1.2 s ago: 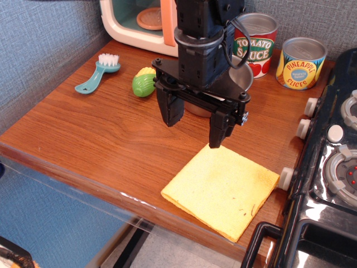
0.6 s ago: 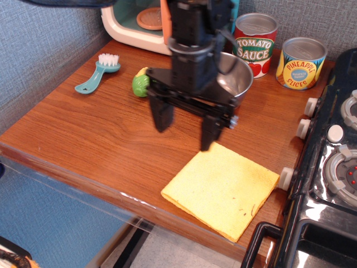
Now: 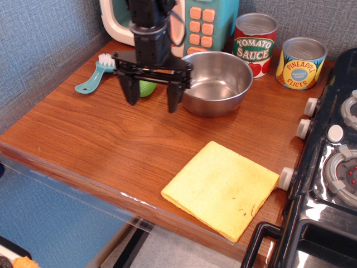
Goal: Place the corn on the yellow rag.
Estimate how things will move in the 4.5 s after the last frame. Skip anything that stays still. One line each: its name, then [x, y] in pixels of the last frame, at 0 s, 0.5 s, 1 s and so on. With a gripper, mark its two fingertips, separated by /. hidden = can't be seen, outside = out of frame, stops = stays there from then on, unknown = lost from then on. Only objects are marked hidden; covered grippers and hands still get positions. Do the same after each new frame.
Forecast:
green and yellow toy corn: [145, 82] [145, 82] [143, 81] [142, 79] [141, 78] [140, 74] [164, 84] [207, 116] [226, 146] [226, 174]
black robot gripper: [133, 104]/[172, 112] [126, 99]/[162, 105] [126, 96]/[160, 101] [126, 94]/[157, 97] [126, 92]/[154, 93] [125, 87]/[155, 89] [146, 95]/[180, 101] [188, 124]/[222, 138] [205, 148]/[240, 167] [201, 164]/[239, 186]

